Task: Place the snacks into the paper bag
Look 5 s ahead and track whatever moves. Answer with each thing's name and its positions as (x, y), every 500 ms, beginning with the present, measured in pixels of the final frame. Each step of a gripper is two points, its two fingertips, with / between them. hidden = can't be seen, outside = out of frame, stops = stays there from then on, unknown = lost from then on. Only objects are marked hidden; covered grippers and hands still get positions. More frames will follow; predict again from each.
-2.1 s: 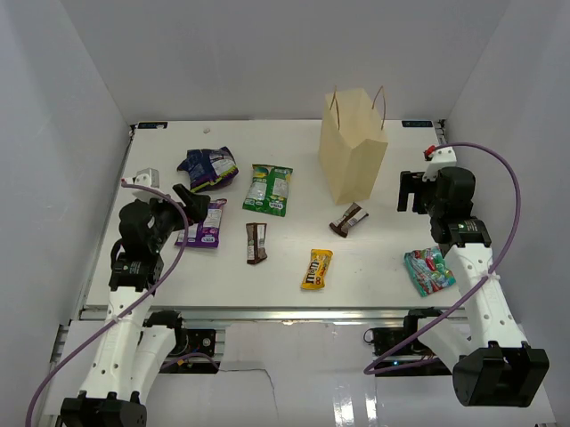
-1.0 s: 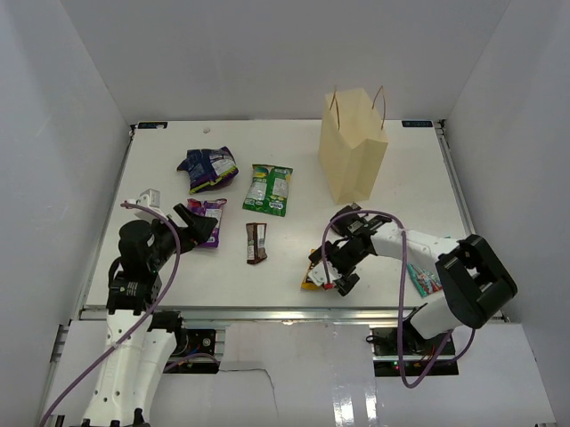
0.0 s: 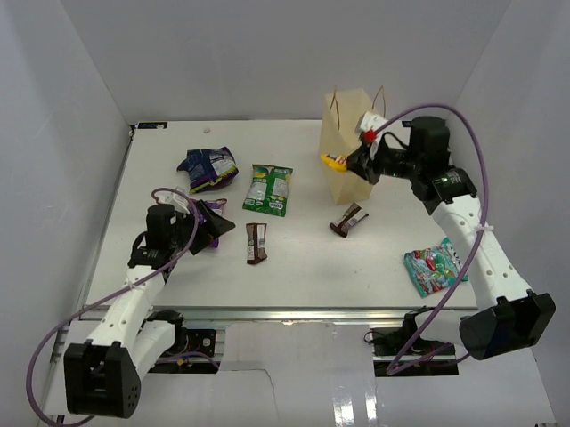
yellow candy packet: (338, 163) (356, 107) hidden hidden hidden hidden hidden hidden hidden hidden hidden
brown snack bar: (256, 243) (256, 243) (257, 243) (269, 229) (328, 140) (360, 93) hidden hidden hidden hidden hidden
teal candy bag: (435, 269) (435, 269) (435, 269) (435, 269) (435, 269) (435, 269) (435, 269) (435, 269) (423, 254) (410, 228) (391, 142)
robot's left gripper: (216, 237)/(234, 225) (243, 239)/(261, 232) (247, 243)/(264, 240) (260, 242)/(263, 242) (322, 148)/(325, 149) (363, 98)/(366, 98) (350, 98)/(373, 102) (263, 185)/(287, 190) (244, 225)/(267, 224) stops
robot's right gripper: (338, 163)/(339, 163) (356, 106)/(359, 105) (342, 137)/(363, 120) (347, 176)/(364, 153) (361, 193)/(381, 172) (366, 199)/(387, 178) (364, 227)/(377, 199) (402, 263)/(408, 236) (416, 265)/(419, 253) (395, 222)/(395, 221) (386, 148)/(386, 147)

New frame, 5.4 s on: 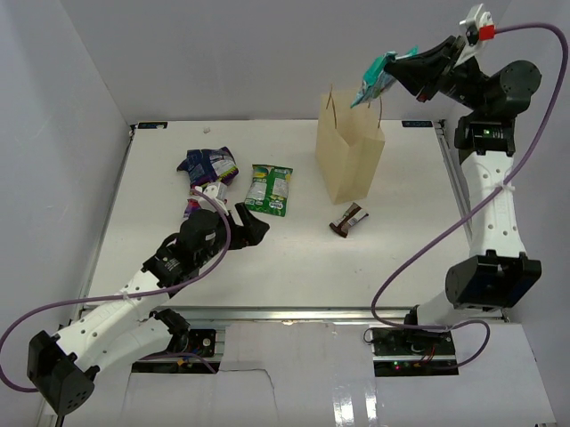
teal candy bag: (378, 77) (361, 89) hidden hidden hidden hidden hidden hidden hidden hidden hidden
purple candy bag: (201, 223) (201, 223) (201, 223) (201, 223) (203, 219) (227, 196) (305, 119) (333, 119) (350, 130) (347, 140) (347, 139)
robot's left gripper: (245, 227)/(267, 225) (242, 227)/(264, 224) (227, 232)/(251, 221) (198, 232)/(223, 225) (202, 213)/(216, 213) (226, 191)/(227, 191) (296, 118)/(297, 118) (350, 80)/(350, 80) (343, 88)/(356, 84) (314, 104)/(334, 104) (203, 201)/(228, 196)
robot's right gripper: (387, 62)/(387, 62) (367, 53)/(367, 52) (358, 84)/(364, 74) (366, 129)/(379, 111) (366, 192)/(377, 175) (369, 191)/(381, 174) (372, 192)/(384, 175) (372, 200)/(385, 184) (372, 200)/(385, 184) (330, 221)/(338, 207) (272, 204)/(294, 194)

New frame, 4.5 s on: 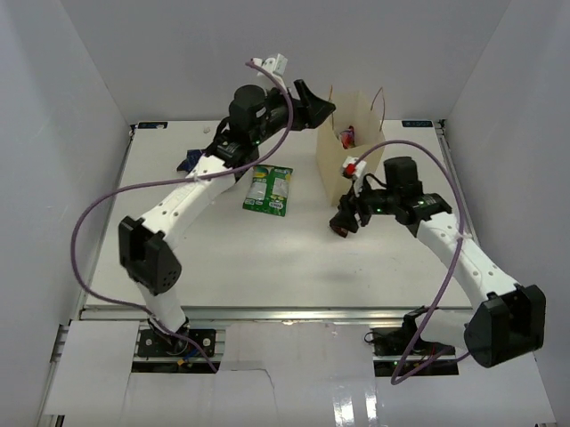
green snack bag: (268, 189) (268, 189) (268, 189) (272, 196) (268, 209) (298, 144) (348, 77) (359, 77) (348, 114) (344, 133) (344, 137)
robot's left gripper: (314, 104)/(333, 104) (203, 202)/(228, 196) (200, 231)/(224, 219) (202, 232)/(225, 220) (202, 230)/(226, 218) (201, 228)/(225, 217) (207, 225)/(231, 216) (209, 226)/(233, 217) (212, 225)/(236, 215) (212, 187)/(239, 177) (218, 156)/(243, 162)
robot's right gripper: (330, 221)/(338, 207) (272, 204)/(294, 194) (263, 188)/(287, 186) (273, 189)/(276, 189) (270, 211)/(270, 211) (290, 141)/(290, 141) (362, 72)/(362, 72) (374, 77)/(375, 76) (351, 106)/(358, 100) (343, 117)/(367, 91) (352, 203)/(367, 177)

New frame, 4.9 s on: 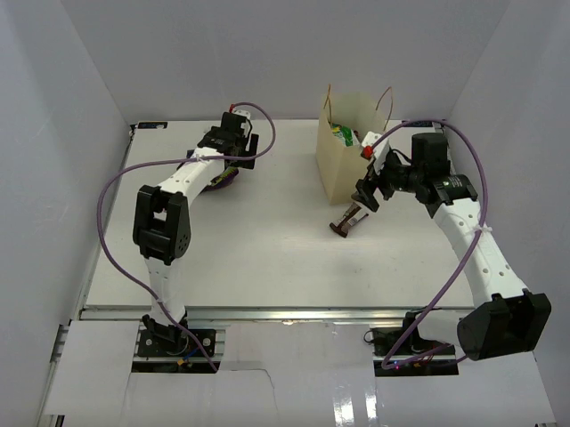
dark blue chip bag: (208, 169) (208, 171) (225, 168) (260, 138) (309, 88) (350, 63) (353, 81) (353, 107) (355, 126) (355, 131) (355, 131)
brown snack bar: (349, 220) (349, 220) (349, 220) (349, 220) (349, 220) (349, 220) (349, 220) (349, 220) (349, 220) (349, 220) (349, 203)
robot's left gripper: (219, 157)/(245, 162) (209, 174)/(230, 181) (221, 176)/(225, 177) (251, 137)/(255, 137) (302, 74)/(304, 74) (345, 62)/(348, 62) (344, 80)/(347, 80) (341, 99)/(353, 98) (332, 74)/(351, 76) (233, 199)/(256, 199) (227, 241)/(248, 234)
robot's right gripper: (352, 195)/(367, 168) (355, 208)/(370, 183) (357, 209)/(373, 184) (359, 208)/(375, 183) (363, 208)/(380, 184) (364, 211)/(381, 187) (365, 210)/(383, 187) (365, 214)/(383, 191) (360, 260)/(362, 229) (361, 247)/(354, 220) (348, 228)/(346, 223)

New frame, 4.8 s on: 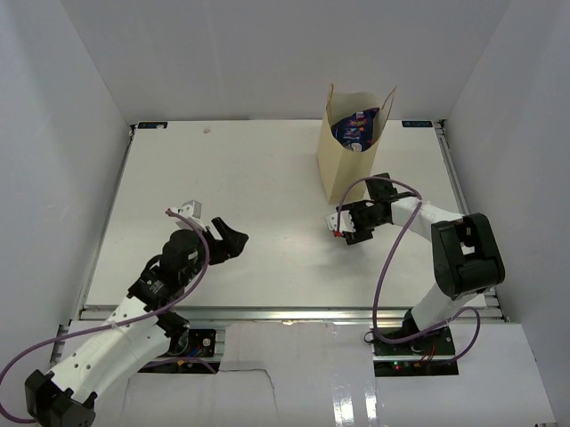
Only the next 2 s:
brown snack bar: (349, 220) (348, 179) (348, 145) stops
robot's left gripper: (225, 241)/(246, 235) (228, 239)/(249, 233) (223, 229)/(246, 225) (220, 224)/(244, 220) (216, 209)/(242, 206)
robot's right gripper: (350, 235)/(344, 217) (340, 228)/(340, 227) (354, 124)/(354, 124) (342, 120)/(368, 110) (384, 165)/(417, 156)

